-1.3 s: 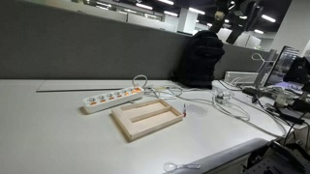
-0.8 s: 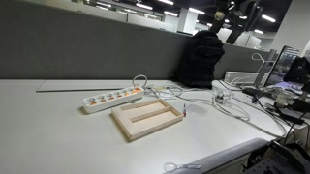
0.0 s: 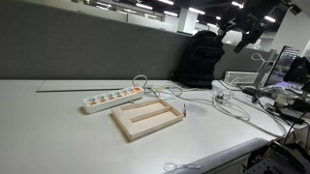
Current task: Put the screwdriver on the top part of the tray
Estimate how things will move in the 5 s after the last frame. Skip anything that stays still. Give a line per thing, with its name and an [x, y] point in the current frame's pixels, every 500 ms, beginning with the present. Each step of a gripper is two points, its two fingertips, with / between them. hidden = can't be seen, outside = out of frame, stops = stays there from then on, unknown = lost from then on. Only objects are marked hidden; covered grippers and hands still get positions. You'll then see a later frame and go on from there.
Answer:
gripper: [235, 52]/[217, 43] [226, 69]/[205, 62] [217, 80]/[196, 73] [221, 85]/[201, 77] [223, 87]/[203, 79] [223, 96]/[204, 88] [215, 100]/[197, 95] [208, 105]/[190, 100] [199, 110]/[183, 106] [192, 111]/[178, 108] [185, 112]/[178, 110]

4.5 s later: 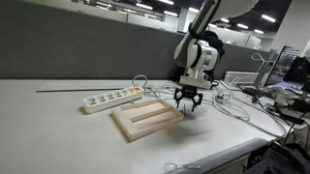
small red-tipped screwdriver: [185, 111] [182, 107] [179, 103] [170, 95] [154, 95] [150, 96] [148, 97] [149, 98] [152, 101] [153, 105] [155, 108]
gripper: [192, 111]/[178, 108] [185, 112]/[178, 110] [181, 106]/[176, 105] [172, 98]/[168, 96] [157, 99]/[153, 97] [154, 100]/[149, 98] [150, 101]/[146, 99] [152, 103]/[148, 101] [156, 105]/[152, 103] [157, 108]/[153, 106] [160, 110]/[151, 104]

